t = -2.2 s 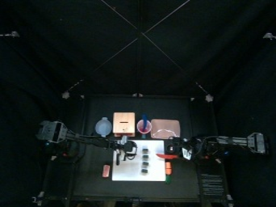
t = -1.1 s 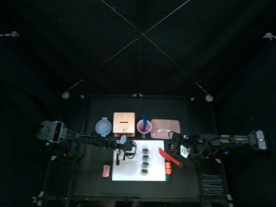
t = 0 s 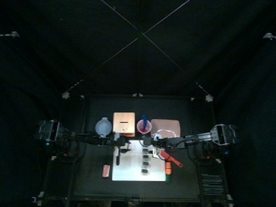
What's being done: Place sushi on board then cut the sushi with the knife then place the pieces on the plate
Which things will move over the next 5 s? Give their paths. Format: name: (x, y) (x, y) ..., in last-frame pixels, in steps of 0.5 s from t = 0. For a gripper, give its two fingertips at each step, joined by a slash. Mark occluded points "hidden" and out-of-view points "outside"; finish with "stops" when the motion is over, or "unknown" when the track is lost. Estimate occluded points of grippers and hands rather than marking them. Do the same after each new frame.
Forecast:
dark green sushi piece: (145, 151) (145, 151) (146, 150) (148, 148) (155, 140) (157, 130) stops
robot's right gripper: (148, 154)/(149, 145) (144, 154)/(145, 146) (143, 153)/(143, 148) (146, 150)/(147, 145) (152, 143)/(154, 138) (155, 132)/(158, 128) (155, 131)/(159, 125) (152, 136)/(155, 129) (147, 156)/(148, 148) (145, 160)/(145, 152) (143, 160)/(144, 153)

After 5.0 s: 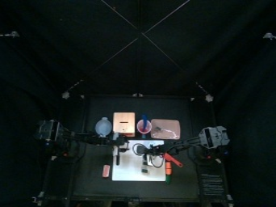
dark green sushi piece: (146, 157) (152, 147) (158, 137) (164, 129) stops
dark green sushi piece: (146, 164) (146, 164) (146, 164) (146, 164) (146, 164) (146, 164) (146, 164) (148, 159) (152, 152) (158, 142) (169, 126)
robot's right gripper: (143, 160)/(144, 153) (146, 152)/(147, 147) (159, 132)/(161, 128) (160, 130)/(164, 126) (159, 132)/(163, 126) (148, 152)/(149, 144) (145, 166)/(145, 158) (144, 167)/(145, 160) (145, 165)/(146, 160) (156, 141)/(157, 137) (166, 127)/(169, 124)

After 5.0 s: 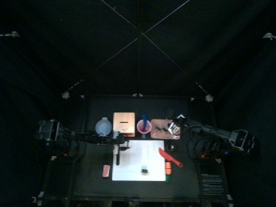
dark green sushi piece: (144, 172) (144, 172) (144, 172) (144, 172) (144, 172) (145, 172) (145, 171) (145, 171) (151, 163) (160, 150) (169, 136)
robot's right gripper: (166, 127)/(169, 124) (166, 128)/(169, 124) (166, 127)/(170, 123) (166, 128)/(170, 124) (162, 134)/(166, 128) (151, 160)/(151, 152) (145, 174)/(145, 166) (144, 175)/(144, 167) (149, 163)/(149, 158) (164, 138)/(166, 134) (170, 134)/(173, 130)

